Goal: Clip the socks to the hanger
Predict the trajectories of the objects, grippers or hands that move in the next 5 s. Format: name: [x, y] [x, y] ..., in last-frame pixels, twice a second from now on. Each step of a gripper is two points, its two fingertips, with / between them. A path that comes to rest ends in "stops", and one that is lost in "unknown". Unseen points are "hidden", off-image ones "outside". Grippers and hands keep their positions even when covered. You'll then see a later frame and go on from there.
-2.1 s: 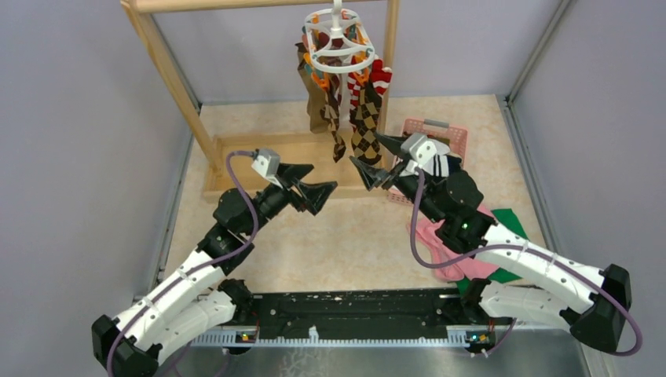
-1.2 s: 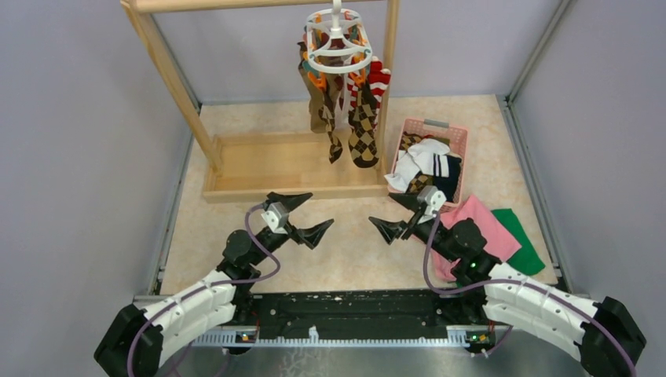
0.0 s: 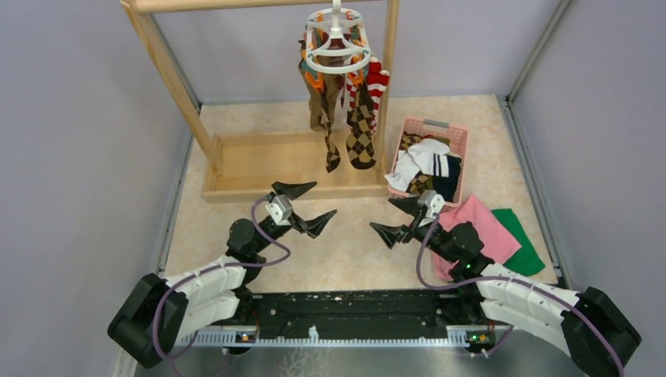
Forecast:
brown argyle sock: [361, 129] [357, 132] [359, 130] [360, 129] [359, 129] [356, 132] [358, 130] [357, 128] [370, 118] [381, 112] [382, 112]
brown argyle sock: [330, 128] [323, 126] [327, 127] [327, 127] [327, 127] [322, 129] [324, 128] [333, 125] [346, 126] [355, 125] [357, 123]
robot's left gripper: [318, 184]/[336, 209] [321, 165]/[337, 182] [328, 158]/[339, 168] [338, 161]/[338, 161] [334, 167]/[344, 182] [306, 188]/[328, 208] [293, 197]/[316, 212] [292, 196]/[316, 210] [297, 167]/[319, 181] [300, 123]/[319, 134] [309, 95]/[324, 104]
robot's right gripper: [371, 221]/[388, 199] [372, 221]/[389, 199] [373, 221]/[390, 199] [374, 220]/[392, 198] [374, 221]/[392, 199] [356, 199]/[373, 177] [307, 148]/[329, 131] [328, 120]/[331, 119] [362, 111]/[363, 111] stops

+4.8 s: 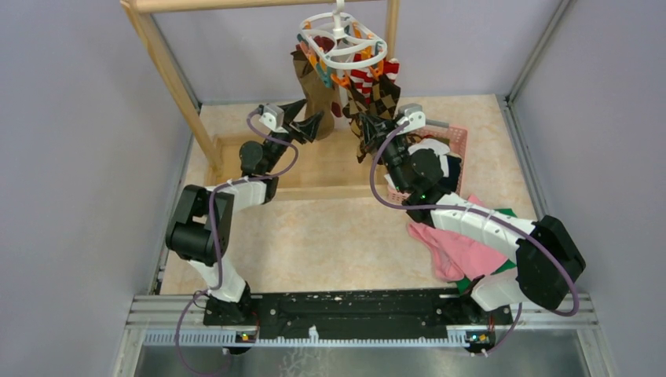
brown argyle sock: [382, 112] [381, 112] [375, 115] [367, 120] [367, 120] [371, 118] [374, 116] [372, 118] [369, 120] stops
brown argyle sock: [358, 123] [356, 124] [346, 122] [332, 120] [329, 118] [334, 120] [340, 123] [348, 134] [356, 145] [341, 125] [336, 129]
plain brown sock: [312, 94] [310, 92] [296, 92] [276, 93] [260, 89] [258, 88] [260, 89] [275, 95] [290, 101] [293, 103] [298, 98]
plain brown sock: [322, 97] [322, 100] [316, 99] [306, 96] [299, 94] [298, 96] [298, 98] [302, 97] [305, 96] [305, 93] [310, 97]
red and white striped sock: [373, 83] [372, 83] [367, 84] [361, 84] [357, 84] [359, 83] [361, 83] [360, 87] [359, 91] stops
robot's left gripper: [306, 100]/[322, 110] [318, 89]/[318, 89] [293, 81]/[293, 81] [263, 77]/[263, 77] [246, 74]/[246, 74] [240, 72]/[240, 72] [260, 73]/[260, 73] [281, 84]/[281, 84] [289, 88]/[289, 88] [292, 87]/[292, 87] [292, 87]/[296, 91]
robot's right gripper: [362, 112]/[363, 112] [360, 113]/[361, 113] [354, 110]/[355, 109] [336, 103]/[337, 102] [333, 102]/[334, 101] [337, 91]/[338, 91] [346, 115]/[360, 107] [378, 108]/[402, 93] [363, 114]/[389, 90] [358, 126]/[381, 98] [364, 115]/[391, 92]

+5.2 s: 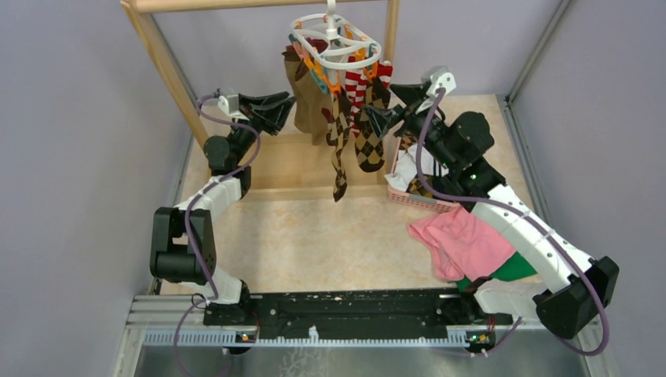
white round clip hanger: [334, 46] [340, 43] [340, 43] [341, 43] [342, 43] [343, 42] [346, 41] [339, 38] [320, 37] [304, 37] [301, 35]
brown argyle sock: [370, 127] [378, 109] [381, 106] [380, 108] [380, 109] [381, 104] [383, 105] [382, 103] [372, 101] [360, 95] [362, 87]
brown argyle sock: [339, 142] [351, 115] [354, 112] [364, 120] [365, 123] [353, 113] [358, 116] [367, 117] [344, 114] [342, 113] [350, 108]
plain brown sock: [303, 93] [303, 94] [301, 99] [300, 100] [300, 101] [304, 102] [310, 104] [299, 99] [286, 100] [269, 103] [271, 110]
plain brown sock: [313, 101] [313, 103] [315, 106] [316, 106] [316, 106] [320, 104] [324, 108] [311, 104] [301, 105] [283, 107] [284, 112]
red and white striped sock: [362, 93] [363, 79] [364, 80] [362, 85] [360, 86] [359, 84] [354, 88] [354, 86] [347, 82] [334, 81] [331, 78]
robot's left gripper: [287, 92]/[293, 97] [271, 86]/[284, 95] [268, 70]/[293, 96] [268, 46]/[284, 66] [289, 37]/[297, 51] [297, 35]/[302, 44] [306, 41]/[306, 43] [297, 37]/[298, 38] [279, 37]/[279, 39] [259, 38]/[260, 40] [263, 46]/[264, 47]
robot's right gripper: [363, 103]/[390, 85] [385, 63]/[397, 59] [387, 58]/[398, 54] [385, 56]/[395, 53] [383, 57]/[394, 53] [383, 57]/[393, 54] [381, 56]/[391, 52] [372, 60]/[390, 52] [370, 68]/[397, 53] [375, 73]/[403, 57] [376, 81]/[402, 64]

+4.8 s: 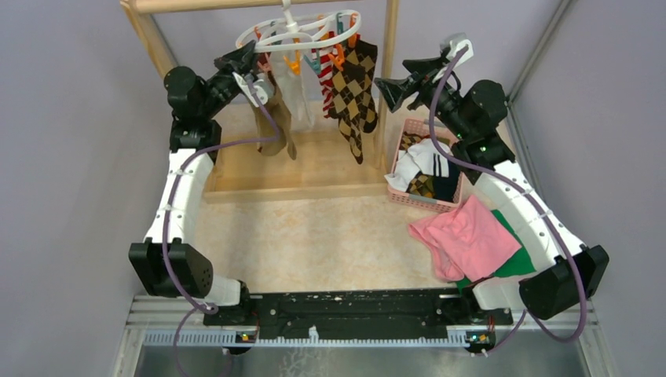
brown argyle sock: [361, 89] [363, 85] [360, 91] [360, 92] [360, 94] [360, 95] [359, 98] [360, 98] [358, 102] [356, 109] [357, 108]
brown argyle sock: [349, 110] [352, 102] [353, 104] [352, 107] [351, 110] [351, 113] [345, 114] [342, 118] [338, 120] [332, 127] [333, 126]
plain brown sock: [267, 110] [278, 109] [261, 125] [262, 121] [262, 118] [263, 117] [263, 112] [263, 106] stops
robot's left gripper: [256, 45]/[257, 46] [267, 49]/[268, 50] [265, 52]/[268, 57] [254, 46]/[271, 65] [259, 55]/[287, 83] [276, 111]/[304, 144] [301, 167]/[317, 192] [305, 195]/[318, 207] stops
robot's right gripper: [376, 78]/[402, 61] [378, 80]/[404, 62] [377, 84]/[403, 66] [379, 90]/[404, 72] [378, 102]/[402, 83] [380, 132]/[403, 111] [378, 157]/[398, 138] [405, 153]/[430, 153] [419, 163]/[433, 170] [424, 165]/[427, 166] [435, 150]/[437, 151]

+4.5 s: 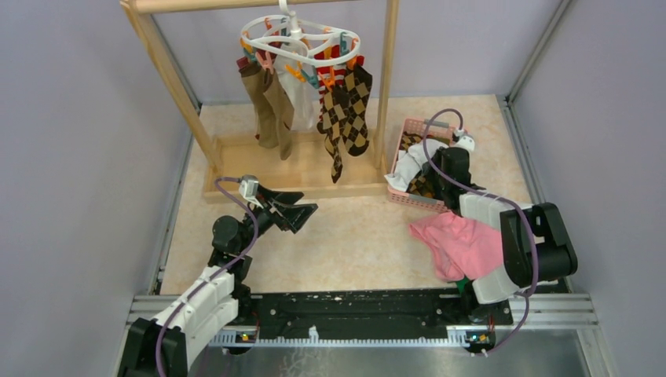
white sock with black stripes: [428, 155] [427, 155] [427, 155] [427, 156] [424, 158] [426, 157] [429, 155] [395, 182] [348, 220] [361, 227] [357, 216]
robot's left gripper: [303, 193]/[316, 204] [306, 196]/[318, 207] [313, 199]/[322, 212] [314, 200]/[323, 213] [314, 200]/[323, 213] [314, 200]/[323, 213] [316, 201]/[323, 214] [329, 207]/[330, 221] [321, 199]/[326, 228] [327, 208]/[333, 219] [330, 214]/[334, 211]
robot's right gripper: [424, 165]/[427, 166] [435, 150]/[437, 151] [413, 174]/[419, 174] [409, 160]/[418, 160] [423, 160]/[437, 162] [429, 163]/[431, 163] [431, 154]/[432, 154] [422, 155]/[423, 155] [355, 207]/[355, 205] [360, 217]/[360, 216] [359, 209]/[359, 208]

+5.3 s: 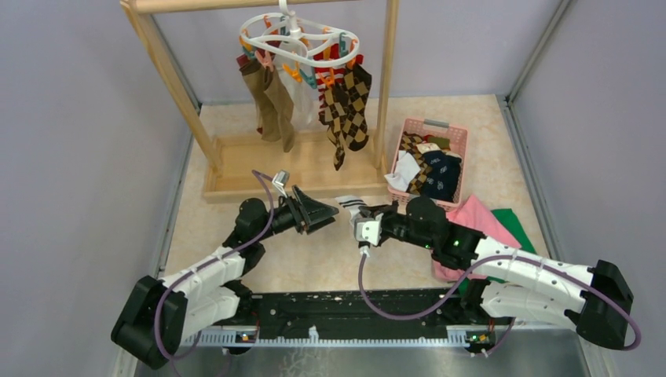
white sock with black stripes: [356, 213] [350, 217] [345, 223] [339, 231] [336, 231] [336, 235] [337, 238] [341, 233] [347, 221] [352, 208] [351, 205]
robot's left gripper: [334, 218]/[338, 209] [340, 215]/[342, 208] [341, 209]/[341, 209] [334, 226]/[334, 226] [331, 227]/[331, 227] [334, 236]/[334, 236] [334, 237]/[334, 237] [334, 236]/[334, 236] [316, 201]/[330, 227] [303, 136]/[314, 141] [297, 94]/[314, 91]
robot's right gripper: [358, 209]/[358, 208] [352, 215]/[352, 214] [351, 230]/[352, 211] [358, 210]/[366, 186] [348, 222]/[351, 198] [340, 229]/[340, 205] [337, 227]/[336, 214] [336, 222]/[336, 219] [345, 207]/[345, 206] [353, 189]/[353, 189] [353, 186]/[354, 185]

